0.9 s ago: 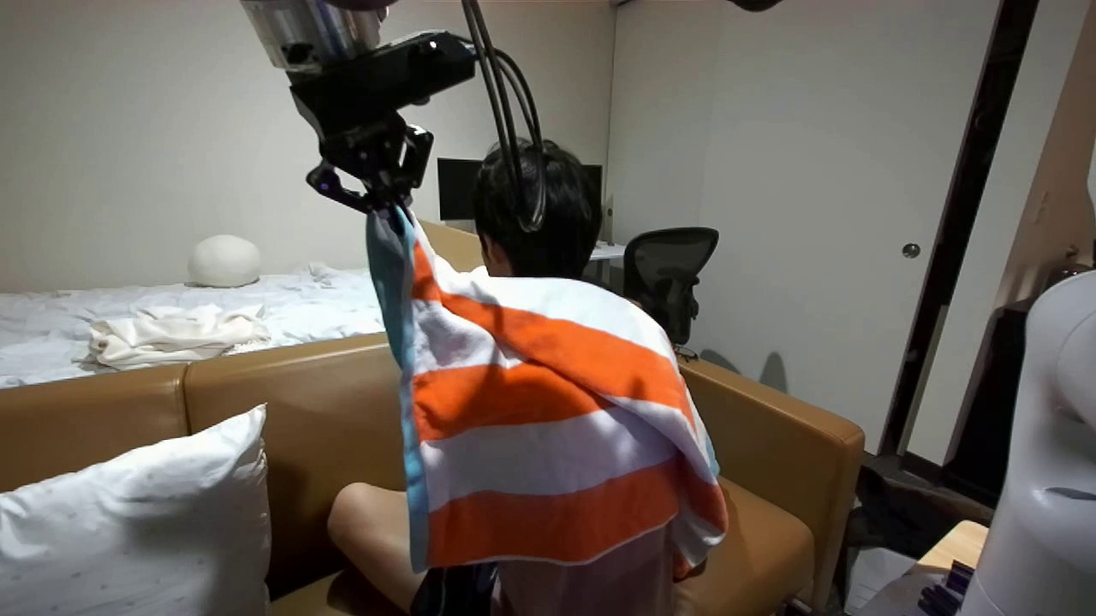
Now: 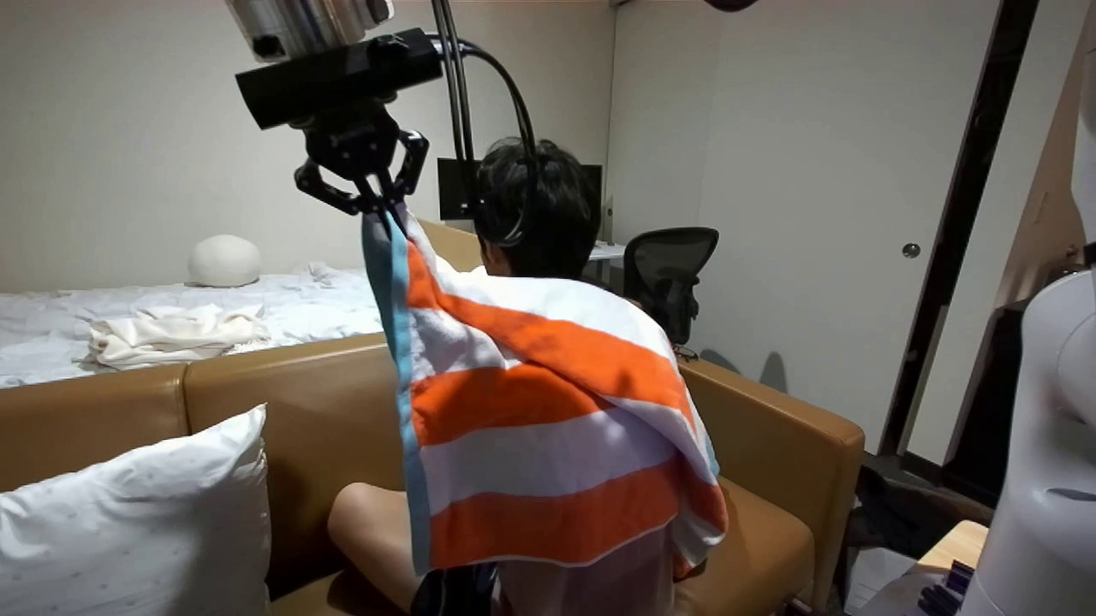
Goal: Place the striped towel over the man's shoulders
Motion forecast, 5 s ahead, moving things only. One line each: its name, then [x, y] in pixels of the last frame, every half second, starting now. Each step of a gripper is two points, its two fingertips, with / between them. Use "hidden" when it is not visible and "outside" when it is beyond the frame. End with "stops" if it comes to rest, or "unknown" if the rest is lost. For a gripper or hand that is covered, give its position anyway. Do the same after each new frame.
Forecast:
gripper: [400, 233]/[396, 235] [398, 234]/[394, 236] [408, 243]/[404, 245] [413, 252]/[409, 253] [406, 249]/[401, 250] [402, 247]/[397, 248] [403, 247]/[398, 248] [406, 256]/[402, 257] [392, 261]/[388, 262] [383, 265]/[378, 265] [396, 262]/[358, 266]

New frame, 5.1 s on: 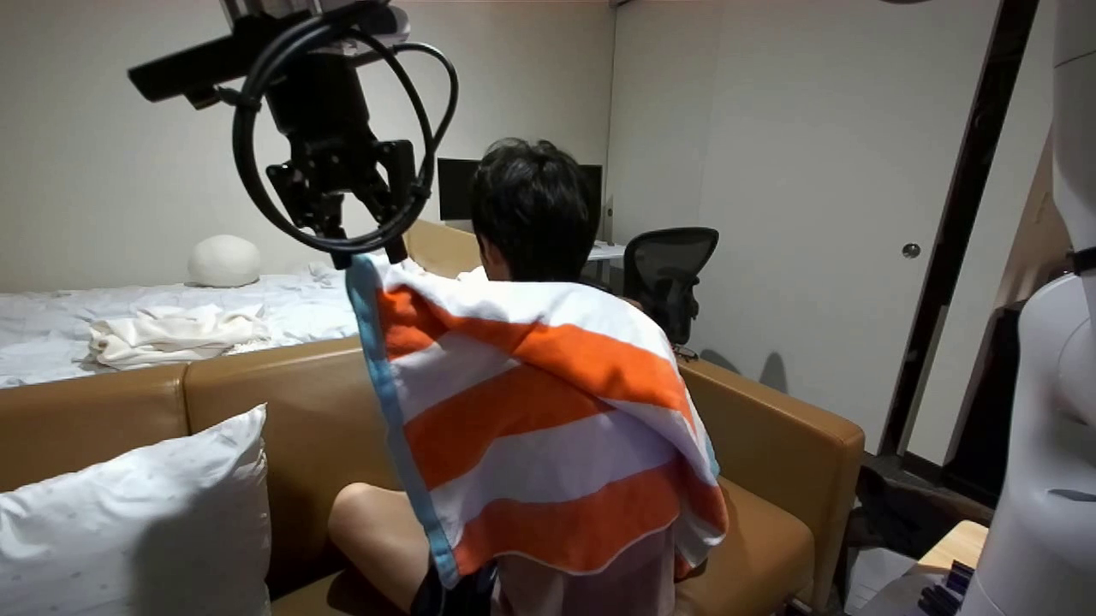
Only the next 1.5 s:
gripper: [399, 261]/[352, 266] [408, 251]/[337, 258] [400, 251]/[329, 257] [395, 253]/[324, 259]

